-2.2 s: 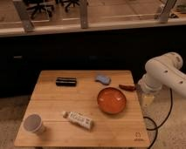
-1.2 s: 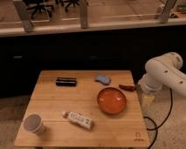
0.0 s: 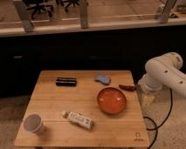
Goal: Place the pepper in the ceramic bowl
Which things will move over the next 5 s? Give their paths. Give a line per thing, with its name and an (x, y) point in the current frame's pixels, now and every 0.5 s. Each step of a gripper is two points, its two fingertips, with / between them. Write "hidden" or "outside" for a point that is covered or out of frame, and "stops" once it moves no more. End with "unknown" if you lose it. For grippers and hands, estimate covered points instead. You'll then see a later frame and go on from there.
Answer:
robot's right gripper: (143, 108)/(138, 87) (143, 108)/(138, 87) (143, 108)/(138, 87) (143, 108)/(138, 87) (138, 104)/(132, 84) (133, 99)/(127, 80) (130, 96)/(124, 80) (128, 94)/(122, 79) (125, 90)/(122, 83) (122, 90)/(121, 89) (120, 92)/(119, 91)

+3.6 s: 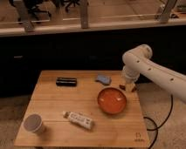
robot's right gripper: (126, 93)/(122, 80) (124, 89)/(122, 84) (122, 90)/(121, 89) (120, 93)/(119, 92) (117, 95)/(116, 94) (114, 97)/(114, 96) (115, 100)/(111, 94) (117, 104)/(109, 90) (118, 105)/(108, 89) (118, 104)/(109, 90) (118, 103)/(110, 89)

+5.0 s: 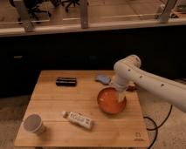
robot's right gripper: (118, 103)/(110, 89) (119, 102)/(111, 89) (117, 98)/(114, 93) (114, 98)/(113, 96) (115, 101)/(110, 93) (120, 106)/(110, 90) (123, 105)/(113, 90) (127, 105)/(118, 88) (131, 104)/(123, 87) (132, 104)/(125, 87) (131, 103)/(124, 86)

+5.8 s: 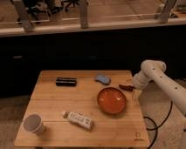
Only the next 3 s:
robot's right gripper: (132, 100)/(126, 84) (131, 99)/(126, 84) (130, 98)/(125, 83) (129, 97)/(125, 85) (127, 92)/(126, 90) (126, 90)/(125, 89) (125, 87)/(125, 86)

